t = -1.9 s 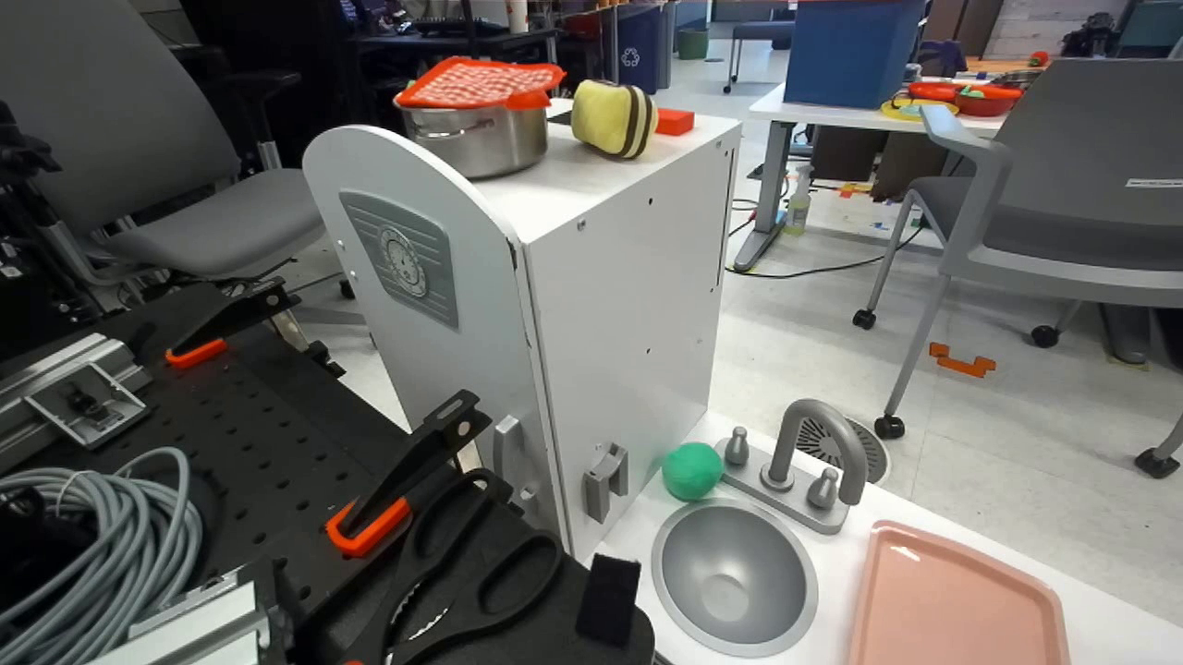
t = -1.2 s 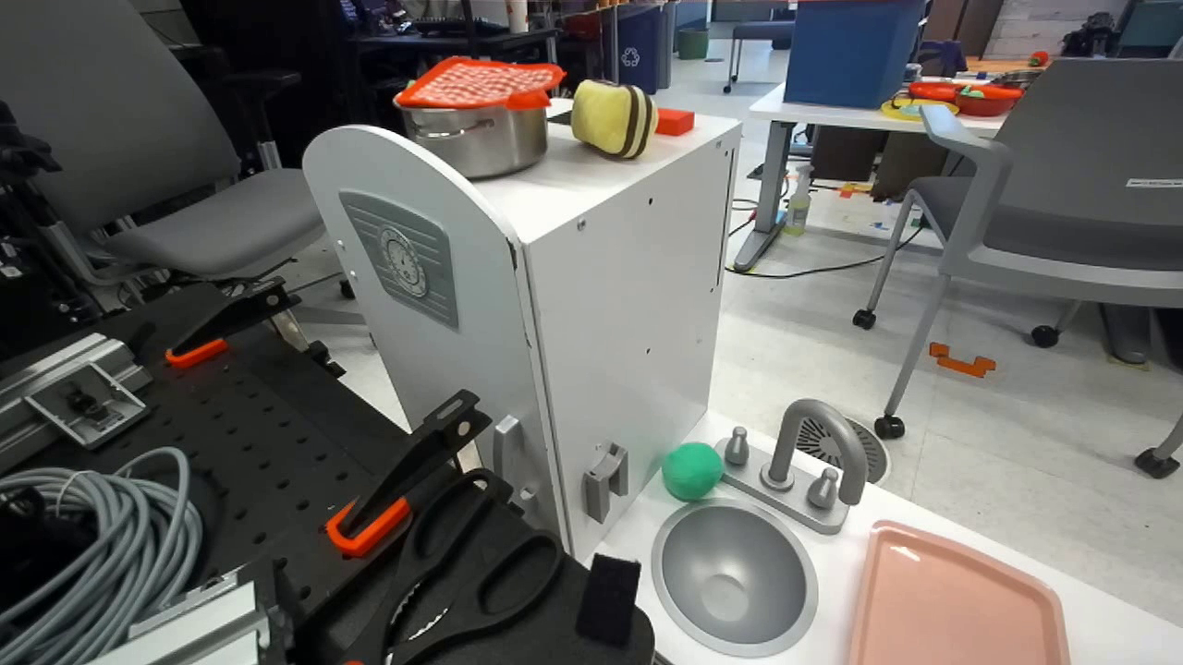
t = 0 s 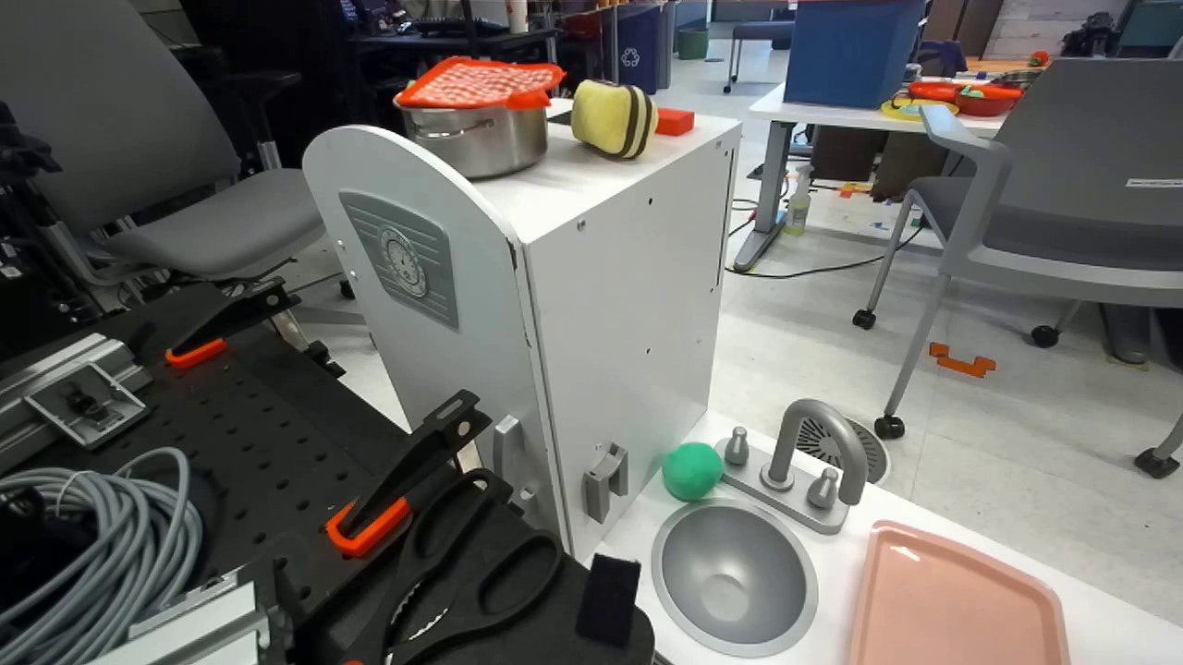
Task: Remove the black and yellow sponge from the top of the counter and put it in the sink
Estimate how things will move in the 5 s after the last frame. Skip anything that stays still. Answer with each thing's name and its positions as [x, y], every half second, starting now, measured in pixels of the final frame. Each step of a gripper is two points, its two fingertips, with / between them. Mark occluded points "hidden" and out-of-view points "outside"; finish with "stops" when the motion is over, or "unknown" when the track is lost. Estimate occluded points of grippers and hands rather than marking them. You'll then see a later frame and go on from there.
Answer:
black robot gripper: outside outside outside outside outside outside outside [558, 87]/[660, 94] [584, 98]/[634, 104] [604, 98]/[622, 103] [616, 78]/[629, 82]

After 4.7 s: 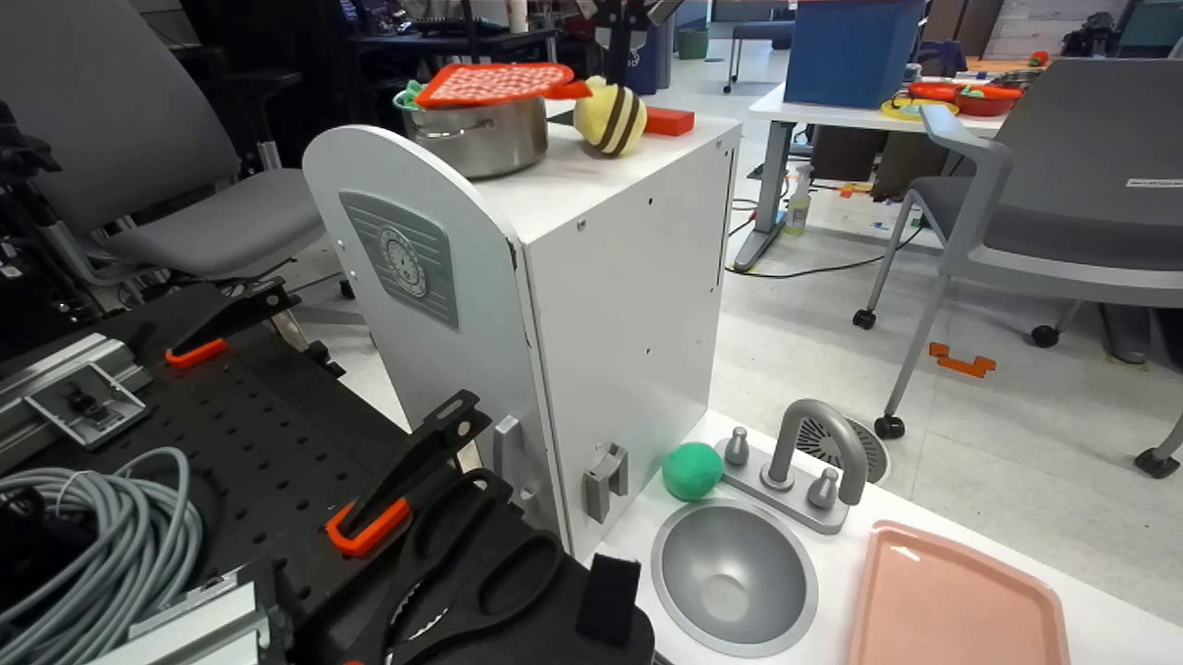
black and yellow sponge: [610, 118] [626, 87] [662, 11] hidden hidden [884, 0] [783, 292] [715, 552] [732, 586] stops
black robot gripper: [608, 98]/[621, 102] [619, 70]/[632, 74] outside outside outside outside outside outside outside outside outside

